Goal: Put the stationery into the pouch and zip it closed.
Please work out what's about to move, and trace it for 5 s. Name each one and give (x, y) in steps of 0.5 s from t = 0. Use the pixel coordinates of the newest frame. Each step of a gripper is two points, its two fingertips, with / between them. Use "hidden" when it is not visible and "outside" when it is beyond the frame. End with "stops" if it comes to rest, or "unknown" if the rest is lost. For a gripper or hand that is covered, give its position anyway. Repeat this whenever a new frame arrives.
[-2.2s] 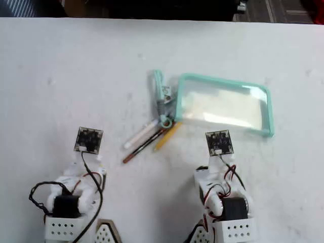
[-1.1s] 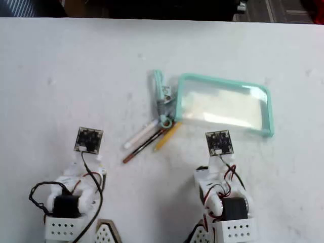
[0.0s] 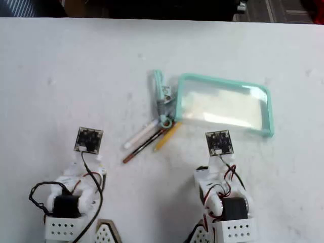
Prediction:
left gripper: (85, 167)/(89, 168) (85, 167)/(89, 168) (85, 167)/(89, 168) (85, 167)/(89, 168) (85, 167)/(89, 168) (78, 151)/(81, 151) (68, 130)/(71, 131) (53, 131)/(55, 132) (43, 127)/(46, 128) (58, 104)/(61, 105) (83, 107)/(87, 108)
right gripper: (214, 169)/(218, 168) (214, 169)/(218, 168) (214, 169)/(218, 168) (214, 169)/(218, 168) (214, 169)/(218, 168) (214, 169)/(218, 168) (214, 169)/(218, 168) (211, 159)/(217, 160) (210, 152)/(219, 154) (220, 155)/(232, 157) (237, 153)/(251, 163)

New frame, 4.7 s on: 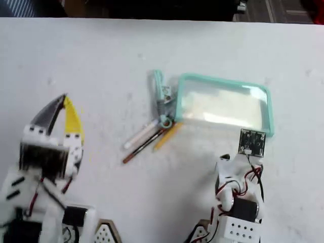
left gripper: (64, 94)/(67, 96) (96, 115)/(100, 116) (85, 111)/(108, 110) (80, 112)/(109, 110) (78, 114)/(105, 110) (77, 113)/(104, 107) (77, 113)/(104, 107) (70, 114)/(98, 107) (68, 114)/(96, 106) stops
right gripper: (224, 156)/(237, 159) (246, 151)/(261, 166) (231, 156)/(263, 157) (224, 164)/(257, 153) (216, 160)/(248, 138) (213, 148)/(244, 123) (182, 123)/(218, 100) (160, 109)/(187, 94) (152, 105)/(174, 94) (153, 106)/(174, 98) (154, 108)/(175, 100)

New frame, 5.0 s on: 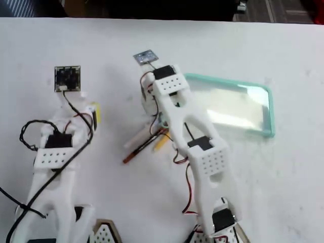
clear zip pouch with teal trim: (226, 105) (226, 105) (226, 105) (217, 99) (202, 112) (187, 125) (174, 132) (176, 147) (177, 148) (176, 154) (174, 148)
left gripper: (68, 113)/(96, 105) (68, 113)/(96, 105) (68, 113)/(96, 105) (75, 111)/(105, 105) (74, 110)/(107, 105) (74, 108)/(109, 105) (77, 104)/(111, 107) (107, 132)/(134, 163) (133, 147)/(164, 194) (157, 140)/(186, 183) (169, 133)/(193, 164)
right gripper: (154, 108)/(175, 100) (159, 106)/(168, 103) (160, 103)/(168, 100) (159, 71)/(167, 68) (171, 68)/(181, 65) (184, 66)/(195, 62) (181, 71)/(194, 66) (181, 85)/(198, 78) (184, 88)/(203, 82) (181, 92)/(199, 85) (173, 97)/(190, 89)

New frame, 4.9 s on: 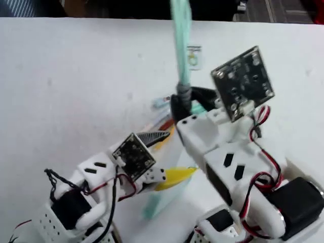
clear zip pouch with teal trim: (173, 151) (180, 138) (174, 123) (168, 131) (166, 132) (165, 131) (164, 130) (164, 131) (163, 132) (163, 131) (142, 120)
red and black pen: (149, 141) (149, 141) hidden (149, 140) hidden hidden hidden hidden hidden hidden (139, 128)
white pen: (147, 129) (147, 129) hidden (147, 129) hidden hidden hidden hidden hidden hidden (142, 115)
left gripper: (170, 133)/(197, 169) (167, 132)/(178, 143) (153, 127)/(165, 132) (149, 137)/(172, 154) (146, 135)/(162, 140) (144, 134)/(159, 138) (144, 134)/(158, 138) (143, 135)/(157, 140) (141, 138)/(155, 142) (141, 139)/(154, 144) (121, 127)/(135, 129)
right gripper: (174, 95)/(190, 87) (172, 106)/(190, 98) (176, 87)/(191, 81) (171, 94)/(184, 89) (164, 98)/(177, 93) (168, 80)/(180, 75) (181, 69)/(193, 65) (192, 64)/(204, 61) (195, 63)/(208, 60) (198, 63)/(210, 60) (207, 84)/(250, 69)

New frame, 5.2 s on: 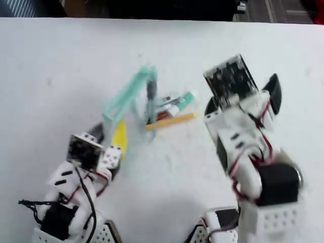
clear zip pouch with teal trim: (129, 112) (98, 99) (99, 101) (100, 102) (100, 102) (100, 103) (100, 103) (119, 106) (150, 119) (159, 125) (159, 126)
yellow pen: (172, 121) (167, 126) (167, 126) (167, 126) (167, 126) (167, 126) (166, 127) hidden hidden (216, 61) (149, 57)
left gripper: (107, 119)/(123, 119) (81, 110)/(97, 105) (81, 110)/(97, 105) (81, 110)/(98, 105) (81, 110)/(98, 105) (82, 111)/(99, 106) (82, 111)/(98, 106) (97, 114)/(116, 110) (127, 124)/(148, 126) (139, 130)/(159, 135) (139, 130)/(158, 138)
right gripper: (213, 97)/(275, 74) (209, 108)/(246, 96) (197, 113)/(224, 100) (178, 120)/(195, 105) (170, 132)/(173, 115) (166, 133)/(167, 119) (166, 132)/(166, 123) (193, 116)/(195, 109) (226, 86)/(233, 82) (210, 66)/(221, 65) (141, 69)/(154, 66)

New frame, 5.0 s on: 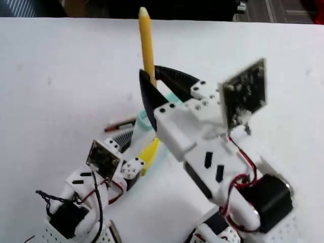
clear zip pouch with teal trim: (159, 126) (159, 126) (159, 127) (159, 126) (153, 123) (128, 112) (85, 101) (43, 111) (35, 114) (41, 112) (42, 112)
yellow pen: (149, 57) (141, 68) (155, 96) hidden hidden (119, 115) (91, 112) (50, 108) (43, 108) (47, 107) (48, 107)
red and black pen: (136, 123) (136, 123) (136, 123) (136, 123) (136, 123) (136, 123) (136, 123) (136, 123) (136, 123) (136, 124) (138, 130)
left gripper: (139, 130)/(158, 138) (139, 130)/(158, 140) (140, 130)/(159, 140) (139, 130)/(156, 135) (133, 128)/(149, 131) (107, 118)/(125, 117) (64, 114)/(83, 106) (13, 129)/(27, 107) (3, 133)/(16, 108) (8, 129)/(20, 106) (8, 129)/(21, 106)
right gripper: (141, 69)/(154, 66) (135, 80)/(147, 77) (146, 100)/(159, 95) (154, 112)/(191, 89) (163, 107)/(200, 86) (206, 79)/(248, 70) (181, 81)/(219, 70) (144, 119)/(158, 100) (139, 131)/(142, 113) (140, 133)/(141, 120) (141, 133)/(141, 127)

